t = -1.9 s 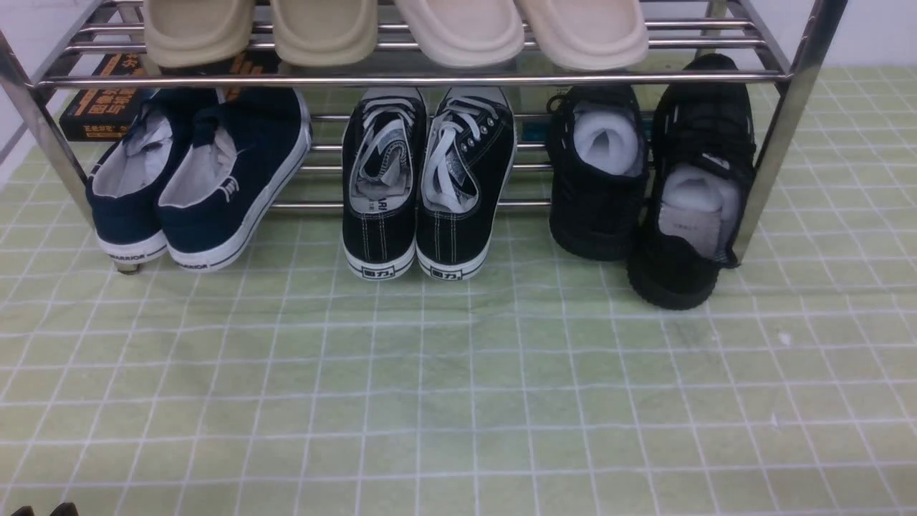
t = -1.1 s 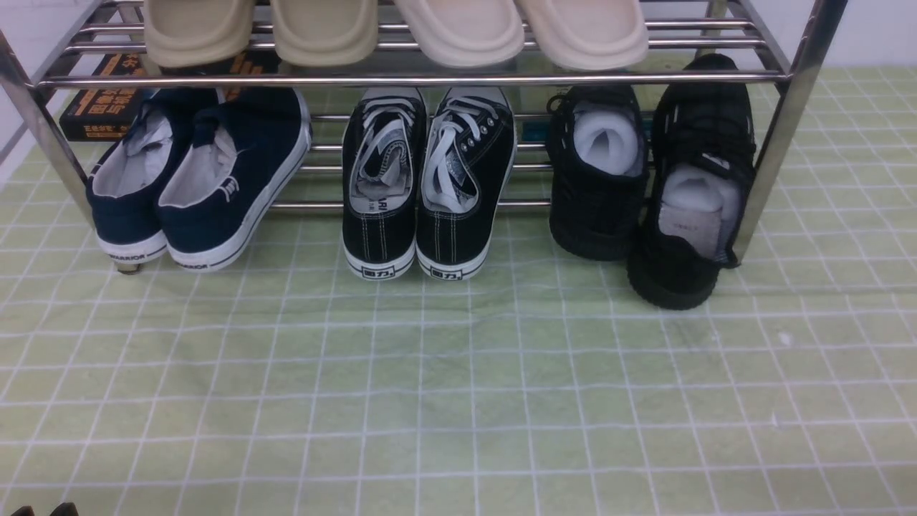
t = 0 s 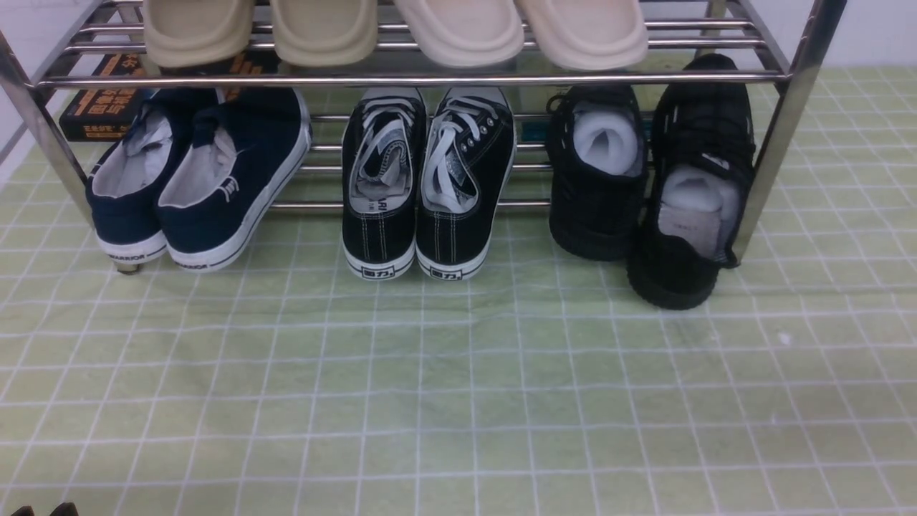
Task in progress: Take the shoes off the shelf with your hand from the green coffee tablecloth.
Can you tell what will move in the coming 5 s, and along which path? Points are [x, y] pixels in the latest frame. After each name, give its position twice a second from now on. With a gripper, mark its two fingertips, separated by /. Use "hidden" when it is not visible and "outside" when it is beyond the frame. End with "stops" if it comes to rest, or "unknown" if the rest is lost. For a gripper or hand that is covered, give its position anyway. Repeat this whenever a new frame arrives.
black mesh sneaker: [596, 169] [596, 169] [596, 169] [596, 169] [596, 169] [575, 196] [553, 223] [534, 346] [501, 446] [445, 419] [409, 406]
robot's right gripper: outside [804, 397]/[813, 396] [624, 249]/[667, 231] [549, 177]/[597, 154] [552, 191]/[590, 172] [571, 189]/[573, 188] [545, 171]/[548, 170] [424, 368]/[429, 364] [479, 474]/[483, 471] [398, 434]/[402, 431] [362, 433]/[367, 430]

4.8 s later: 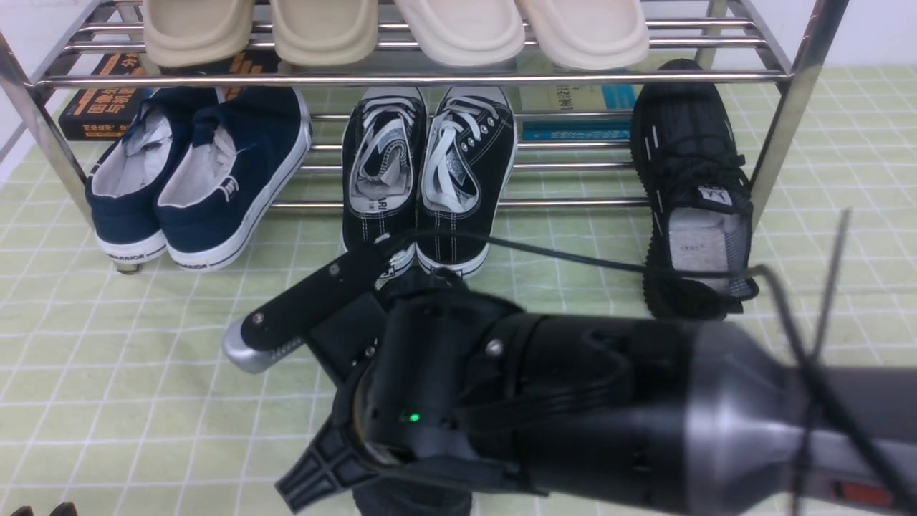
black mesh sneaker: [414, 406] [402, 406] [393, 406] stops
black mesh sneaker: [693, 196] [693, 196] [693, 196] [693, 196] [693, 196] [695, 213] [709, 246] [650, 370] [579, 408] [549, 404] [542, 403]
robot's right gripper: [377, 422]/[380, 419] [339, 435]/[362, 421] [437, 293]/[455, 277] [730, 257]/[740, 254] [638, 251]/[696, 237] [661, 252]/[664, 252] [717, 259]/[719, 258] [633, 395]/[636, 394] [542, 436]/[547, 435] [502, 413]/[511, 411] [487, 400]/[529, 383]

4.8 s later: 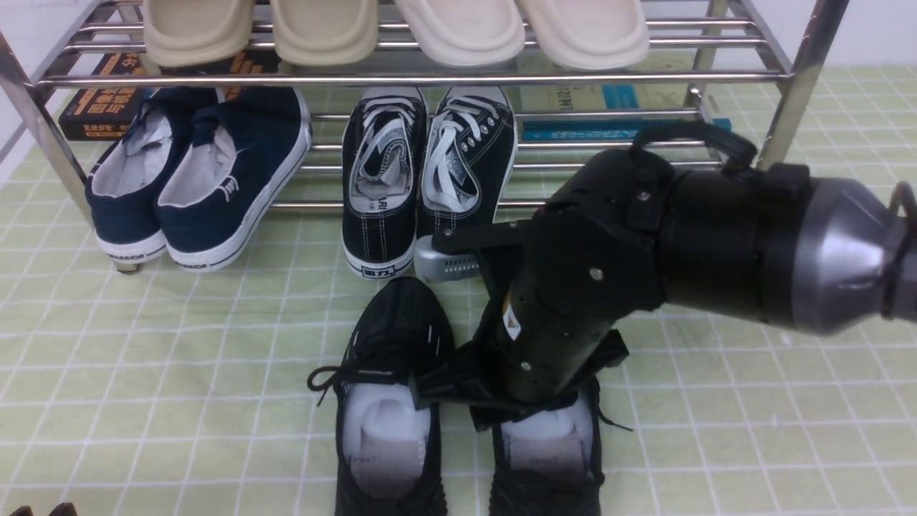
robot's right gripper: [476, 419]/[509, 412] [547, 270]/[568, 254] [875, 272]/[875, 272] [705, 369]/[706, 368] [708, 433]/[710, 431] [867, 426]/[870, 424] outside outside stops

